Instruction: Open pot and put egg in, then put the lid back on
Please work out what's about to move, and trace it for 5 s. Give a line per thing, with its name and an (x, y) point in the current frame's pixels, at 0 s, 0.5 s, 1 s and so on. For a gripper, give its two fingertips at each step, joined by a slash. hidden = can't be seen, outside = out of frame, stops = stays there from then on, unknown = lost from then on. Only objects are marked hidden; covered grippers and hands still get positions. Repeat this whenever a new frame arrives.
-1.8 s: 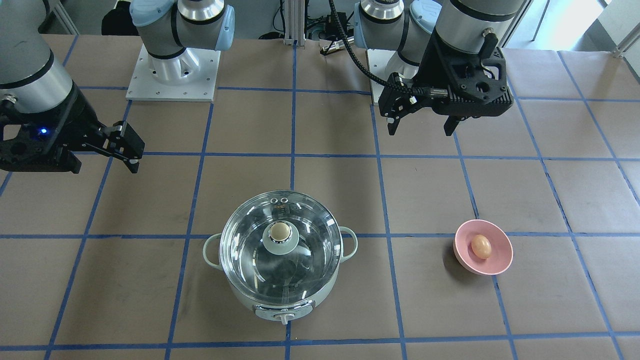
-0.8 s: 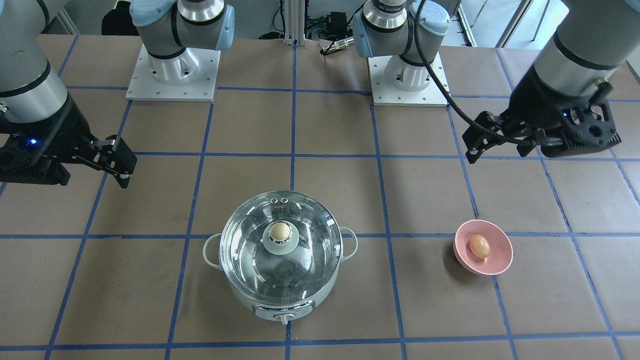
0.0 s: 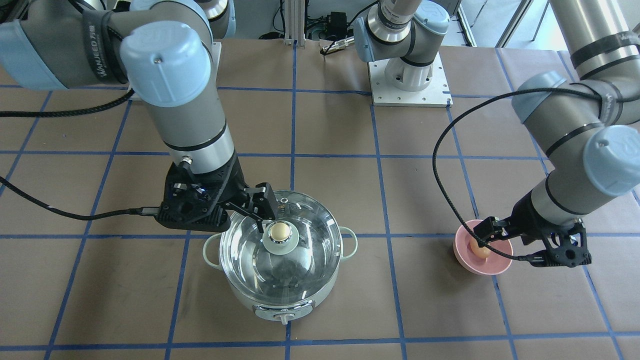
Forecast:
glass pot lid: (280, 245) (280, 245) (280, 245) (280, 245) (280, 245) (280, 245) (281, 245) (280, 242) (272, 233) (238, 222) (179, 210)
brown egg: (481, 246) (481, 246) (481, 246) (481, 246) (482, 248) (483, 249) (483, 249) (482, 249) (480, 250) (464, 245) (434, 236)
robot's left gripper: (522, 239)/(481, 242) (503, 252)/(466, 254) (504, 251)/(468, 254) (508, 246)/(474, 250) (501, 245)/(468, 249) (497, 244)/(465, 247) (492, 245)/(467, 246) (490, 246)/(466, 246) (487, 247)/(468, 247) (488, 248)/(471, 248) (498, 239)/(479, 239)
robot's right gripper: (259, 231)/(209, 227) (285, 244)/(238, 239) (296, 247)/(251, 241) (296, 250)/(253, 244) (295, 249)/(255, 244) (298, 247)/(259, 242) (294, 244)/(265, 241) (295, 241)/(272, 239) (291, 233)/(267, 231) (247, 214)/(221, 212) (170, 199)/(143, 197)

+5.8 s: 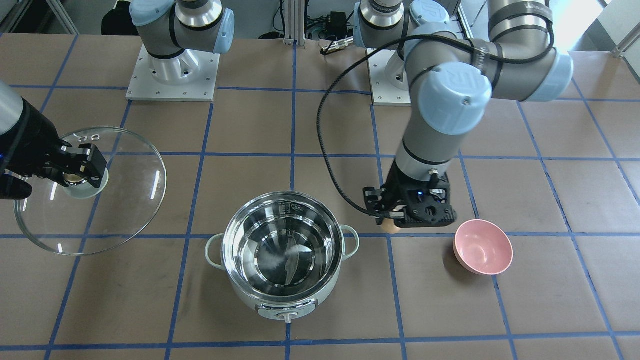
glass pot lid: (90, 190) (90, 189) (91, 189) (92, 188) (93, 188) (93, 188) (115, 191) (158, 197) (201, 203) (235, 213) (269, 223)
brown egg: (390, 223) (321, 235) (302, 242) (299, 248) (297, 253) (298, 255) (302, 253) (309, 248) (316, 243) stops
robot's left gripper: (398, 220)/(376, 221) (321, 230)/(299, 231) (307, 244)/(287, 245) (307, 245)/(286, 246) (306, 246)/(286, 248) (310, 246)/(282, 248) (313, 232)/(275, 234) (337, 171)/(290, 171) (380, 127)/(333, 128) (416, 111)/(368, 107) (438, 111)/(390, 107)
robot's right gripper: (99, 185)/(70, 184) (98, 184)/(69, 183) (98, 184)/(70, 183) (101, 184)/(72, 183) (101, 184)/(73, 183) (102, 184)/(73, 183) (101, 183)/(73, 182) (128, 184)/(100, 184) (213, 196)/(186, 196) (270, 213)/(244, 214) (289, 219)/(264, 220)

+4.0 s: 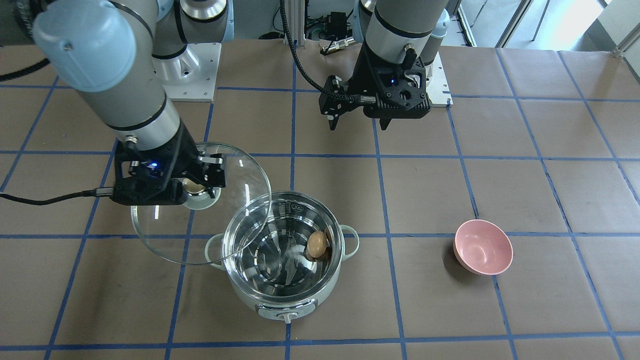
glass pot lid: (201, 203) (235, 213) (269, 223) (280, 230) (281, 234) (281, 236) (281, 237) (281, 239) stops
robot's left gripper: (380, 127)/(333, 128) (416, 111)/(368, 107) (438, 111)/(390, 107) (443, 113)/(395, 108) (446, 112)/(399, 108) (448, 111)/(401, 107) (450, 110)/(402, 106) (452, 112)/(404, 107) (456, 118)/(406, 114) stops
robot's right gripper: (213, 196)/(186, 196) (270, 213)/(244, 214) (289, 219)/(264, 220) (291, 224)/(267, 225) (294, 231)/(269, 232) (292, 233)/(268, 234) (292, 235)/(268, 235) (294, 237)/(270, 237) (294, 240)/(270, 241) (295, 242)/(271, 242) (303, 234)/(259, 233)

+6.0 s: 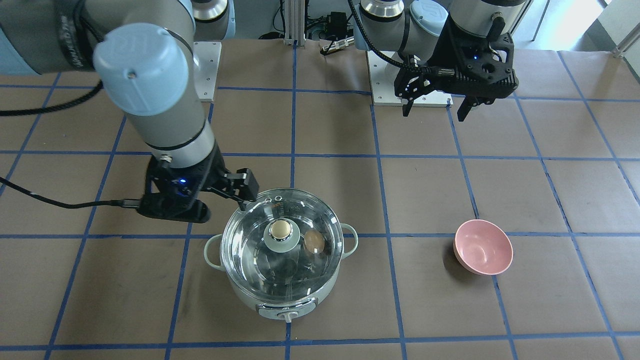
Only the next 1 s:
robot's right gripper: (245, 209)/(196, 204) (146, 181)/(92, 172) (133, 168)/(79, 158)

